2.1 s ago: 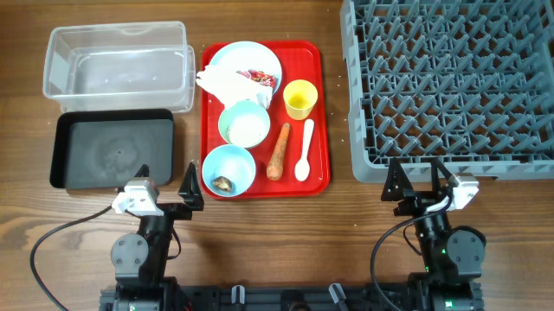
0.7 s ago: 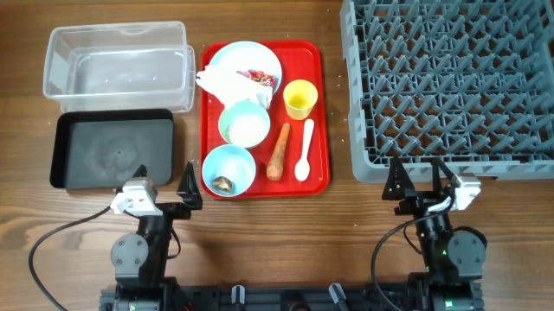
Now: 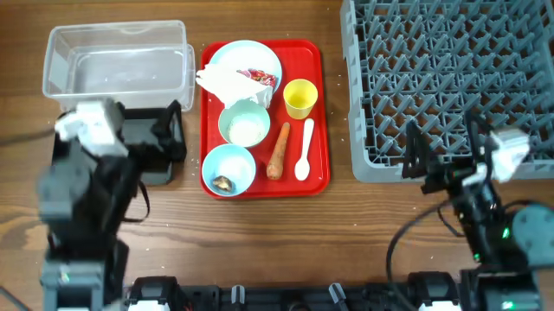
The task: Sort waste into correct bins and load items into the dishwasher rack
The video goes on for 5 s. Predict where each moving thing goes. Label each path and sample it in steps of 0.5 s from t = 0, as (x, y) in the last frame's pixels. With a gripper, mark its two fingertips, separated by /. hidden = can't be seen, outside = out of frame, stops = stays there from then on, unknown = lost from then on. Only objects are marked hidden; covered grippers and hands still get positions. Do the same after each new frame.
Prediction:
crumpled white napkin: (234, 87) (235, 88) (238, 90) (203, 83) (169, 76) (134, 69) stops
red wrapper: (257, 79) (257, 79) (259, 79) (222, 68) (186, 57) (150, 46) (169, 68) stops
green bowl: (244, 124) (244, 124) (244, 124) (244, 124) (244, 124) (244, 124) (244, 124) (244, 124) (244, 124) (226, 124) (179, 132)
white rice: (245, 130) (245, 130) (245, 130) (245, 130) (245, 130) (245, 130) (245, 130) (245, 130) (245, 130) (225, 132) (175, 141)
robot's left gripper: (124, 102)/(176, 102) (212, 95)/(252, 95) (216, 77)/(253, 67) (236, 83)/(252, 78) (239, 54)/(239, 54) (117, 56)/(123, 50) (133, 70)/(173, 51) (253, 125)/(277, 136) (269, 131)/(272, 133) (264, 122)/(264, 122) (143, 123)/(143, 123)
robot's right gripper: (411, 120)/(466, 109) (378, 93)/(421, 96) (373, 111)/(414, 116) (371, 111)/(410, 117) stops

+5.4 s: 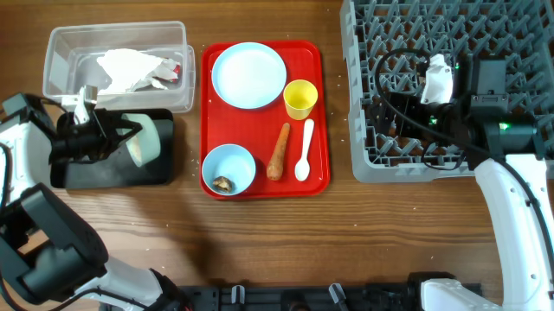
green bowl: (142, 139) (128, 129) (127, 122) (150, 126) (137, 122) (143, 117) (223, 107) (238, 119) (233, 122) stops
white rice: (135, 149) (126, 159) stops
robot's left gripper: (141, 126)/(141, 126) (116, 118)/(116, 118) (108, 113)/(108, 113) (122, 113)/(122, 113) (116, 103)/(116, 102) (117, 101)/(117, 101) (255, 86)/(255, 86) (253, 119)/(254, 119) (246, 131)/(257, 132) (240, 148)/(254, 148) (247, 175)/(248, 175)

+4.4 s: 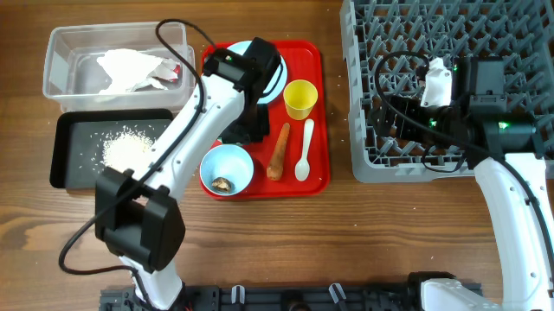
light blue bowl: (227, 170) (226, 170) (201, 175) (119, 152) (85, 135) (91, 127) (148, 149) (205, 171) (221, 177) stops
brown food scrap: (221, 185) (220, 185) (196, 186) (115, 153) (88, 149) hidden hidden (87, 154) stops
robot's left gripper: (237, 141)/(251, 141) (245, 173)/(251, 173) (249, 160)/(250, 160) (122, 120)/(123, 120) (92, 124)/(92, 124) (66, 108)/(66, 108) (73, 112)/(73, 112) (236, 159)/(236, 159) (238, 178)/(254, 180) (274, 101)/(310, 109) (271, 150)/(293, 157)

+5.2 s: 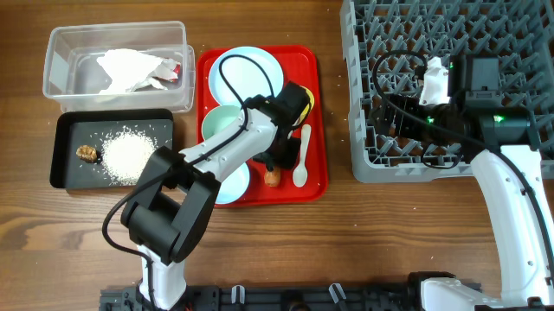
carrot: (275, 159) (254, 160) (193, 155) (131, 150) (116, 152) (116, 157) (117, 161) stops
yellow cup: (297, 105) (297, 105) (297, 105) (297, 105) (297, 105) (297, 105) (297, 105) (299, 103) (303, 93) (303, 67) (324, 79)
robot's left gripper: (271, 159)/(288, 164) (273, 166)/(277, 167) (184, 108)/(191, 107) (107, 140)/(112, 136) (117, 165)/(130, 150) (132, 123)/(159, 108) (243, 80)/(276, 83) (276, 98)/(291, 100) (293, 89)/(293, 89) (304, 75)/(304, 75) (323, 86)/(323, 85)
robot's right gripper: (371, 115)/(411, 123) (371, 115)/(412, 123) (372, 114)/(413, 123) (373, 114)/(414, 122) (372, 116)/(412, 125) (383, 117)/(427, 123) (388, 120)/(433, 125) (381, 120)/(424, 128) (372, 109)/(413, 111) (336, 88)/(353, 69) (318, 90)/(329, 80)

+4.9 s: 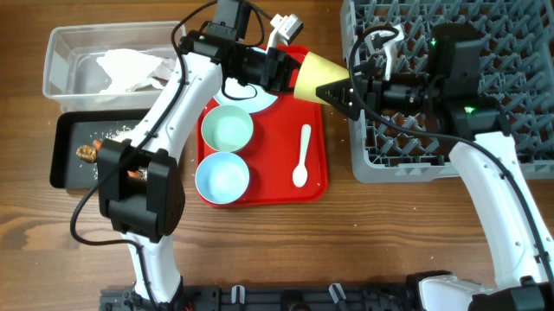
yellow cup: (320, 79) (353, 86) (416, 128) (424, 142) (415, 146) stops
light blue plate: (246, 79) (246, 79) (246, 79) (246, 79) (246, 79) (246, 79) (246, 79) (246, 79) (246, 79) (282, 52) (389, 27)
robot's left gripper: (323, 86)/(323, 86) (324, 87)/(324, 86) (277, 103)/(289, 103) (272, 102)/(285, 103) (271, 102)/(285, 103) (267, 101)/(290, 103) (189, 70)/(229, 70) (132, 80)/(179, 64) stops
robot's right gripper: (318, 91)/(329, 80) (352, 84)/(364, 81) (421, 133)/(448, 145) (419, 137)/(446, 149) (408, 135)/(435, 146) (401, 124)/(442, 140) (360, 116)/(405, 120) (268, 67)/(300, 66) (278, 85)/(293, 82) (310, 70)/(310, 70) (483, 0)/(484, 1)

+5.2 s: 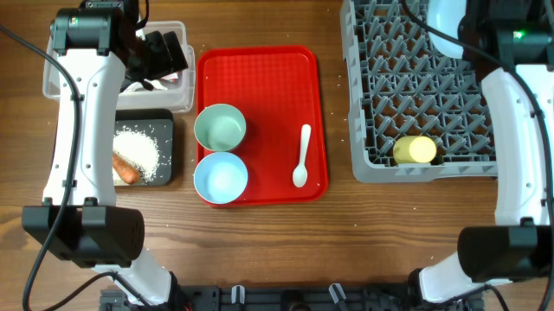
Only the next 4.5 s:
light blue plate: (450, 17) (446, 45) (442, 63) (436, 66) (430, 68) (431, 69) (435, 69) (454, 68) stops
robot's right gripper: (521, 1)/(522, 1) (509, 14)/(510, 14) (466, 35)/(499, 23) (425, 38)/(473, 34) (419, 62)/(455, 60) (417, 61)/(458, 59) (438, 77)/(481, 79) (469, 45)/(515, 61) (332, 17)/(361, 19) (230, 124)/(248, 125)

